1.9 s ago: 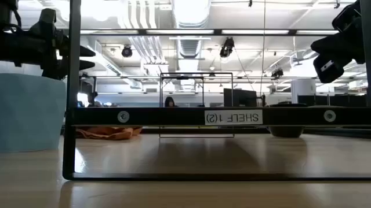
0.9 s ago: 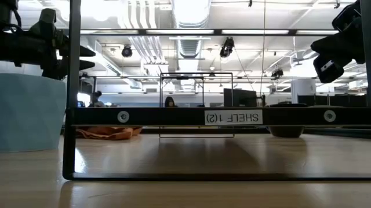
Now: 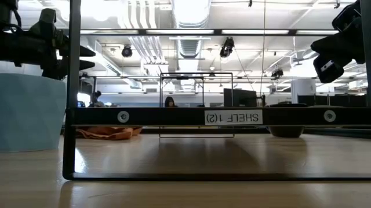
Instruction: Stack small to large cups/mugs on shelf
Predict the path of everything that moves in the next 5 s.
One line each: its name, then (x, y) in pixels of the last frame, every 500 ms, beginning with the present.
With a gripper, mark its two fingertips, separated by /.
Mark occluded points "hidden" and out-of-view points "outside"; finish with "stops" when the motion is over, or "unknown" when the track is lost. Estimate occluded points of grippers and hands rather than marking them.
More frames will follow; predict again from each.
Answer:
robot's left gripper: (92, 65)/(93, 57) (92, 65)/(93, 57) (92, 65)/(93, 57) (92, 65)/(93, 57) (92, 65)/(93, 57) (92, 65)/(93, 57) (92, 51)/(92, 41) (90, 46)/(90, 37) (88, 44)/(89, 35) (90, 46)/(91, 36) (91, 47)/(92, 38)
robot's right gripper: (313, 47)/(313, 47) (313, 47)/(313, 47) (313, 47)/(313, 47) (304, 47)/(304, 47) (297, 14)/(297, 14) (300, 7)/(300, 7) outside outside outside outside outside

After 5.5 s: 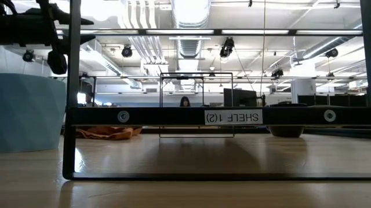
black glossy mug: (286, 120) (286, 120) (286, 120) (286, 120) (286, 120) (286, 120) (289, 115) (297, 108) (300, 75) (247, 67) (203, 87)
robot's left gripper: (94, 37)/(93, 26) (94, 36)/(93, 25) (95, 37)/(93, 26) (95, 49)/(95, 38) (95, 49)/(95, 38) (95, 50)/(95, 40) (95, 51)/(95, 40) (95, 51)/(95, 41) (95, 54)/(95, 43) (94, 56)/(95, 46) (96, 60)/(97, 50)
robot's right gripper: outside (256, 16)/(260, 19) (284, 60)/(290, 60) (286, 82)/(295, 82) (291, 107)/(302, 107) (297, 122)/(304, 121) (313, 119)/(314, 119) (315, 108)/(316, 109) (311, 89)/(312, 90) (247, 76)/(248, 76) (207, 89)/(207, 89)

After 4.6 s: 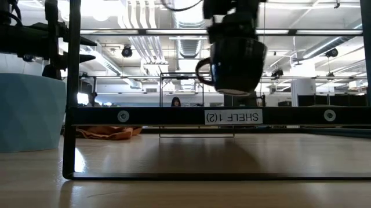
black glossy mug: (234, 66) (202, 89) (197, 98) (197, 98) (198, 94) (200, 96) (199, 98) (196, 97) (193, 94) stops
black metal shelf: (218, 98) (218, 98) (219, 98) (217, 98) (215, 98) (215, 98) (215, 98) (213, 98) (203, 98) stops
robot's left gripper: (94, 57)/(95, 47) (97, 62)/(98, 51) (98, 61)/(99, 51) (98, 63)/(99, 53) stops
robot's right gripper: (238, 77)/(238, 78) (203, 92)/(203, 92) (201, 99)/(201, 99) (204, 99)/(206, 99) (204, 86)/(206, 86) (203, 99)/(205, 99) (202, 102)/(204, 103) (200, 95)/(201, 98) (200, 84)/(201, 89) (205, 51)/(206, 60) (211, 48)/(214, 54)

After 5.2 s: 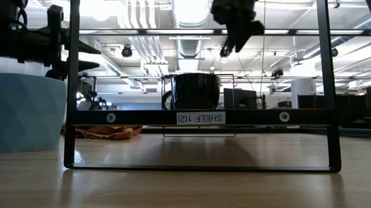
robot's left gripper: (98, 66)/(99, 56) (100, 66)/(101, 61) (127, 61)/(127, 61) (155, 86)/(155, 86) (170, 92)/(170, 92) (182, 90)/(182, 90) (183, 91)/(183, 91) (182, 89)/(182, 89) (175, 82)/(175, 82) (142, 61)/(142, 60) (87, 65)/(90, 60)
robot's right gripper: (232, 49)/(237, 52) (242, 65)/(245, 66) (230, 65)/(230, 65) (225, 73)/(225, 73) (211, 78)/(211, 78) (212, 85)/(212, 85) (220, 90)/(220, 90) (217, 90)/(217, 90) (223, 78)/(223, 78) (237, 54)/(241, 57) (243, 60)/(252, 65)

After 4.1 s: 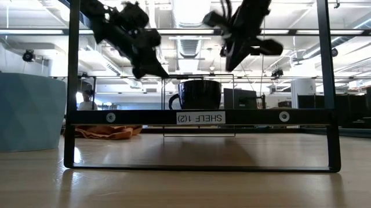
light blue faceted mug: (24, 113) (24, 113) (24, 113) (24, 113) (24, 113) (24, 113) (46, 109) (103, 80) (151, 68) (182, 75) (195, 83)
robot's left gripper: (170, 74)/(170, 74) (134, 65)/(135, 62) (82, 61)/(86, 56) (47, 57)/(49, 51) (37, 70)/(41, 66) (34, 94)/(35, 92) (53, 103)/(52, 103) (117, 64)/(117, 64) (172, 61)/(172, 60) (201, 63)/(201, 63) (203, 72)/(203, 72)
robot's right gripper: (228, 71)/(228, 71) (236, 55)/(242, 58) (246, 62)/(255, 67) (248, 62)/(256, 67) (249, 62)/(256, 67) (249, 62)/(256, 67) (250, 63)/(258, 68) (259, 63)/(266, 67) (249, 53)/(253, 56) (250, 49)/(250, 49) (245, 43)/(245, 43)

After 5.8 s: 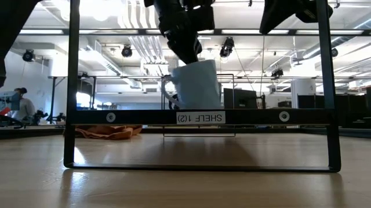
robot's left gripper: (202, 72)/(201, 72) (203, 70)/(203, 70) (204, 71)/(204, 70) (202, 61)/(202, 60) (172, 36)/(172, 35) (172, 36)/(172, 36) (179, 57)/(179, 57) (175, 76)/(175, 76) (177, 79)/(177, 79) (153, 24)/(153, 24) (102, 35)/(110, 26)
robot's right gripper: (262, 33)/(263, 34) (264, 34)/(264, 35) (264, 34)/(264, 35) (266, 38)/(267, 38) (268, 40)/(269, 41) (265, 47)/(265, 47) (262, 49)/(262, 50) (262, 48)/(262, 48) (262, 47)/(262, 47) (264, 46)/(264, 46) (272, 43)/(274, 47)

